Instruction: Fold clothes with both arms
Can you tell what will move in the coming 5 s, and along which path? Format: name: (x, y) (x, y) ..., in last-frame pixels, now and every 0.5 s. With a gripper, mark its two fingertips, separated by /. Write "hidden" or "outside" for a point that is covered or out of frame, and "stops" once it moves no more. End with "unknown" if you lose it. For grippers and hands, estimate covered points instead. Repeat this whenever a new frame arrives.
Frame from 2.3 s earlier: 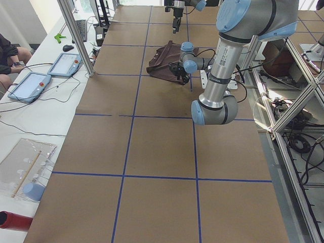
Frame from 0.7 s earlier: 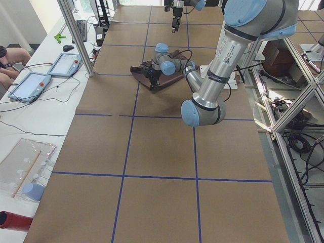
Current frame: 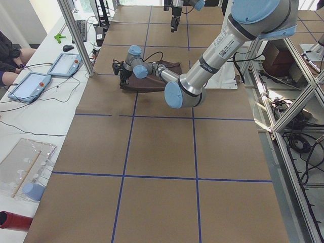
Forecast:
robot's left gripper: (122, 86)/(122, 86) (116, 84)/(116, 83) (114, 85)/(113, 76) (126, 81)/(125, 71) (143, 80)/(143, 71) (145, 80)/(145, 70) stops
robot's right gripper: (173, 34)/(176, 32) (171, 33)/(175, 32) (168, 38)/(171, 36) (164, 52)/(167, 47) (168, 67)/(169, 60) (172, 69)/(172, 61) (173, 69)/(173, 61) (173, 69)/(173, 61) (174, 67)/(174, 59) (174, 63)/(174, 55) (174, 56)/(173, 48)

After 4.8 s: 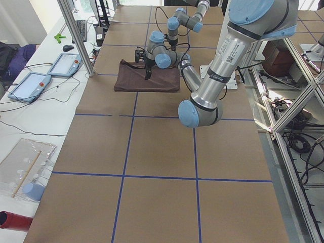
robot's left gripper: (146, 80)/(146, 70) (146, 80)/(146, 70) (146, 80)/(146, 70) (146, 80)/(146, 71) (146, 80)/(146, 71) (146, 80)/(146, 71) (146, 80)/(146, 70) (148, 80)/(148, 70) (161, 87)/(158, 77) (173, 88)/(168, 80) (176, 91)/(171, 83)
robot's right gripper: (174, 57)/(174, 49) (172, 61)/(171, 53) (172, 67)/(171, 59) (174, 69)/(172, 61) (175, 68)/(173, 60) (174, 66)/(173, 58) (175, 58)/(174, 50) (170, 54)/(168, 47) (167, 53)/(166, 47) stops

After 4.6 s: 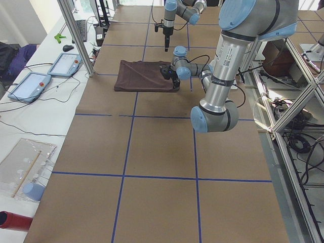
robot's left gripper: (174, 89)/(169, 80) (176, 91)/(171, 84) (177, 92)/(172, 85) (176, 91)/(173, 87) (176, 91)/(173, 87) (178, 92)/(174, 87) (179, 91)/(177, 87) stops

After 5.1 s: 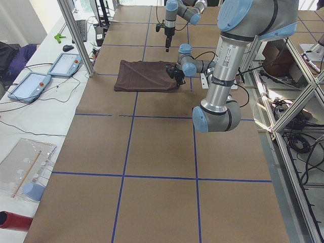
dark brown shirt: (147, 77) (147, 77) (147, 77) (147, 76) (147, 76) (147, 76) (148, 76) (148, 76) (149, 75) (160, 77) (158, 77)
robot's left gripper: (178, 87)/(178, 87) (178, 86)/(178, 86) (178, 85)/(178, 85) (179, 84)/(179, 84) (178, 84)/(178, 84) (178, 84)/(178, 84) (178, 84)/(178, 84) (178, 84)/(178, 84) (180, 81)/(180, 81) (192, 75)/(192, 75) (184, 73)/(183, 72)
robot's right gripper: (168, 53)/(170, 48) (174, 61)/(178, 56) (174, 66)/(179, 60) (176, 68)/(181, 62) (177, 68)/(181, 62) (177, 68)/(181, 64) (178, 67)/(179, 65) (177, 66)/(177, 66) (178, 63)/(178, 62) (183, 57)/(183, 57) (174, 55)/(174, 55)

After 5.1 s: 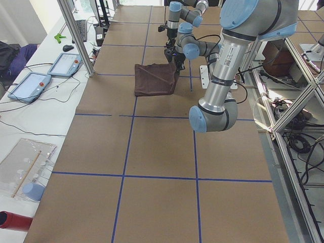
dark brown shirt: (157, 77) (154, 79) (151, 79) (149, 79) (146, 79) stops
robot's left gripper: (177, 73)/(177, 73) (158, 78)/(158, 78) (150, 82)/(150, 82) (128, 92)/(127, 89) (113, 98)/(112, 88) (111, 105)/(114, 94) (104, 133)/(113, 122) (114, 162)/(125, 148) (116, 169)/(126, 154) (126, 169)/(134, 153) (133, 175)/(139, 158)
robot's right gripper: (170, 55)/(170, 55) (155, 59)/(155, 59) (145, 62)/(145, 62) (129, 63)/(132, 62) (121, 54)/(127, 50) (130, 31)/(132, 26) (147, 13)/(146, 8) (156, 6)/(154, 2) (156, 4)/outside (160, 3)/outside (166, 4)/(166, 1)

